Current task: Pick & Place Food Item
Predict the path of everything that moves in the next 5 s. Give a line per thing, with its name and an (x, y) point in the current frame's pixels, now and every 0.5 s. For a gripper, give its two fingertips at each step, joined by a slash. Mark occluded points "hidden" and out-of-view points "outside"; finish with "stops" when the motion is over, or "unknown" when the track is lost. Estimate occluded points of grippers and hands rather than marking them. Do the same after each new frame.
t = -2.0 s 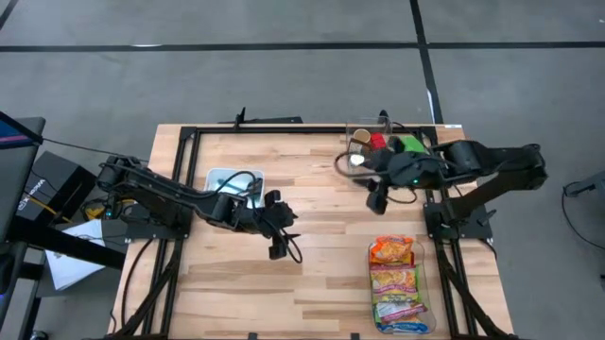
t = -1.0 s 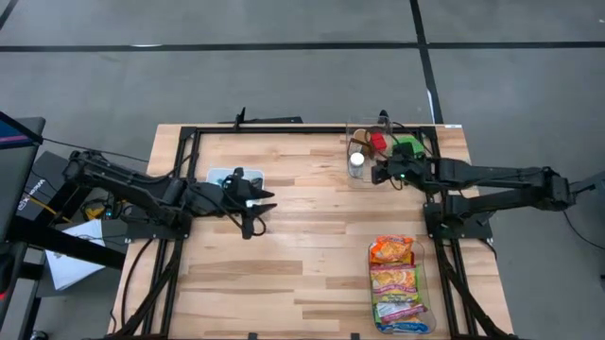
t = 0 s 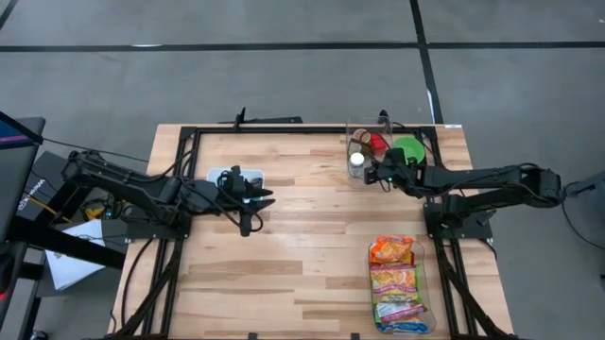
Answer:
robot's left gripper: (273, 193)/(275, 200) (273, 193)/(275, 200) (273, 193)/(275, 200) (273, 193)/(275, 200) (273, 193)/(275, 200) (274, 195)/(275, 201) (272, 193)/(273, 200) (252, 187)/(253, 193) (267, 191)/(267, 193) (259, 190)/(259, 190) (248, 198)/(248, 198)
robot's right gripper: (372, 161)/(381, 160) (376, 161)/(384, 160) (376, 160)/(385, 159) (375, 161)/(384, 159) (374, 162)/(383, 160) (370, 163)/(385, 160) (376, 161)/(387, 156) (387, 190)/(387, 183) (389, 186)/(389, 186) (389, 179)/(389, 179) (390, 175)/(390, 175)

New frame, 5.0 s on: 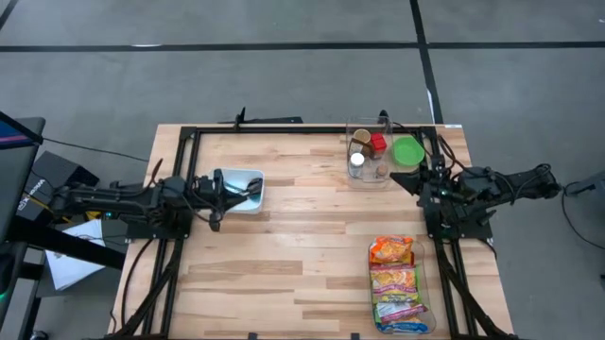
robot's right gripper: (390, 175)/(390, 175) (390, 172)/(390, 172) (390, 172)/(390, 172) (390, 174)/(390, 174) (394, 198)/(394, 198) (384, 214)/(384, 214) (378, 202)/(378, 202) stops

